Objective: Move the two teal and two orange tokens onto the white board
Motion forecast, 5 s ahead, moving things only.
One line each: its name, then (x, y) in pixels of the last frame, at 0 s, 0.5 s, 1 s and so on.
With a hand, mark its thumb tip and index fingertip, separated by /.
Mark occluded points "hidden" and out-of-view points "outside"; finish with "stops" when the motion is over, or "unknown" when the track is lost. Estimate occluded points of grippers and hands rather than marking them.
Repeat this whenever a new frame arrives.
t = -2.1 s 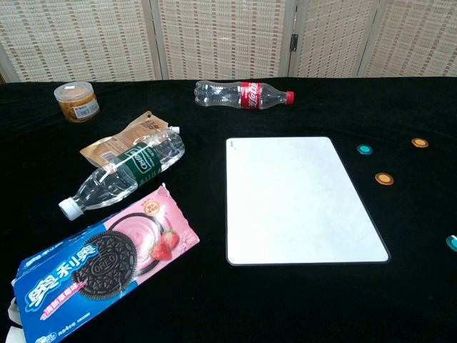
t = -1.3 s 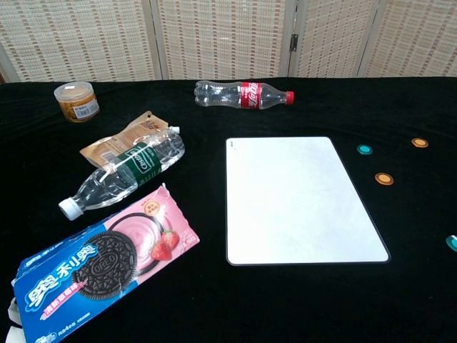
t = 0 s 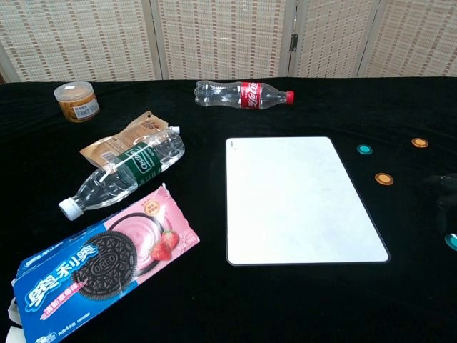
teal token: (453, 242) (447, 234) (394, 220) (307, 220) (291, 227) stops
teal token: (365, 149) (365, 149) (365, 149) (365, 149) (365, 149) (365, 149) (365, 149) (365, 149) (365, 149) (361, 146) (343, 159)
robot hand: (456, 251)/(442, 232) (452, 245)/(438, 227) (398, 233)/(383, 214) (313, 230)/(295, 213) (325, 199)/(304, 177) (363, 151)/(343, 126) (371, 149)/(359, 135) (372, 152)/(362, 142) (369, 154)/(359, 145) (363, 153)/(353, 143) (345, 167)/(334, 156)

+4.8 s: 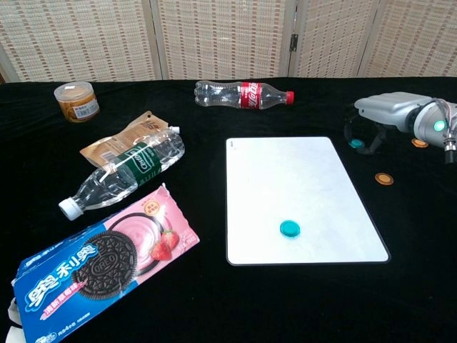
teal token: (356, 143) (322, 183) (320, 205) (317, 222) (314, 227) stops
orange token: (384, 179) (384, 179) hidden hidden hidden (384, 179) (384, 179) (384, 179) (383, 179) (371, 169) (283, 187)
robot hand: (358, 150)/(349, 140) (327, 192)/(311, 181) (326, 215)/(308, 204) (326, 229)/(298, 211) (338, 213)/(298, 184) (383, 172)/(359, 152) (394, 184)/(377, 170) (393, 186)/(378, 173) (389, 186)/(377, 173) (377, 177)/(362, 165) (291, 194)/(274, 184)

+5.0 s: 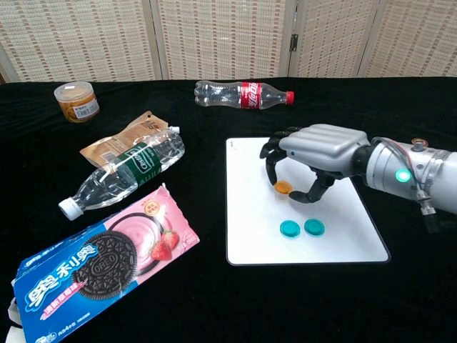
orange token: (283, 187) (272, 190) stops
orange token: (420, 143) (420, 143) (420, 143) (420, 143) (420, 143) (420, 143) (420, 143) (421, 144) (416, 139) (345, 148) (301, 179)
robot hand: (291, 194)/(274, 184) (280, 196)/(262, 184) (298, 185)/(273, 163) (371, 142)/(351, 118) (415, 145)/(399, 121) (430, 148)/(416, 131) (424, 149)/(414, 137) (424, 149)/(416, 139) (417, 144)/(410, 134) (348, 156)/(336, 144) (306, 188)/(291, 178)

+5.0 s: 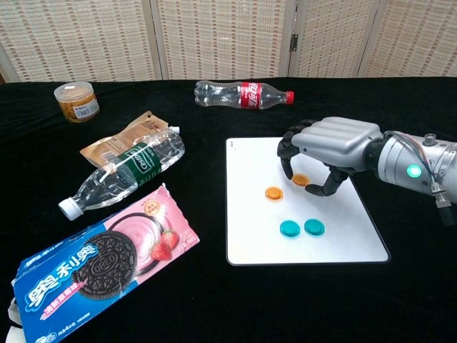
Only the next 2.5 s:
orange token: (301, 179) (297, 186) (293, 191) stops
robot hand: (306, 188)/(291, 178) (303, 194)/(286, 184) (300, 195)/(277, 180) (373, 137)/(345, 93) (456, 96)/(445, 34) outside

